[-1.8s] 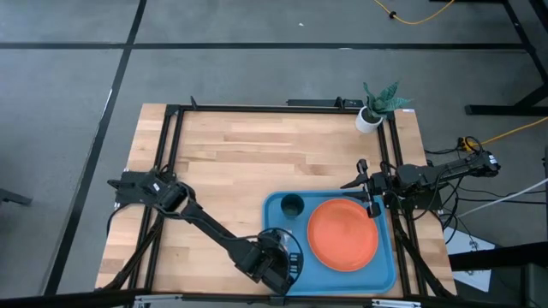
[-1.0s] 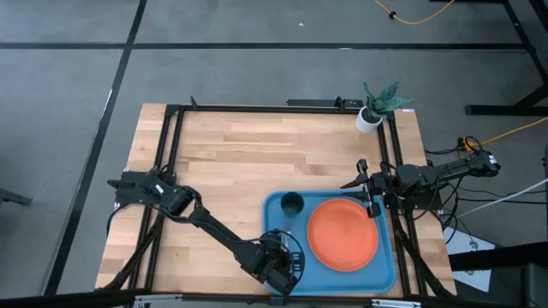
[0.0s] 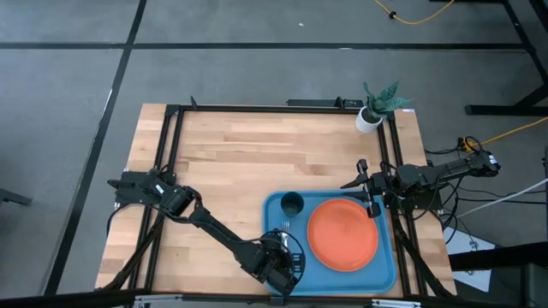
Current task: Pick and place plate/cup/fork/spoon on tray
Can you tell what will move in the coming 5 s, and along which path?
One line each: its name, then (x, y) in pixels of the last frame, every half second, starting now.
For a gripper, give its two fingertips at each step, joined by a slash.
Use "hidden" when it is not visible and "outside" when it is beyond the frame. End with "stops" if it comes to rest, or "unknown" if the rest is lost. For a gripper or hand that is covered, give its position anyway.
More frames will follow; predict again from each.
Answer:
robot's left gripper: (285, 260)/(290, 260) (288, 248)/(293, 250) (288, 228)/(287, 235) (272, 210)/(269, 215) (269, 178)/(266, 184) (262, 156)/(261, 162) (257, 152)/(256, 158) (241, 156)/(241, 161) (240, 154)/(240, 160) (235, 156)/(235, 162) (229, 161)/(229, 167)

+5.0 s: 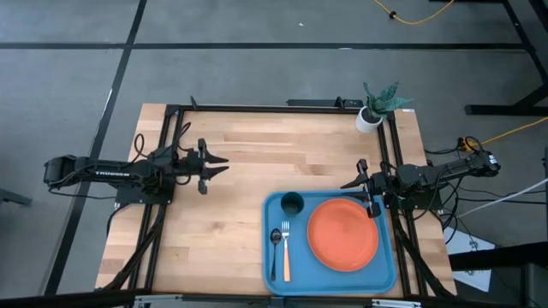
robot's left gripper: (229, 161)/(229, 167) (229, 164)/(230, 169) (228, 167)/(228, 172) (222, 171)/(222, 176) (219, 171)/(218, 177) stops

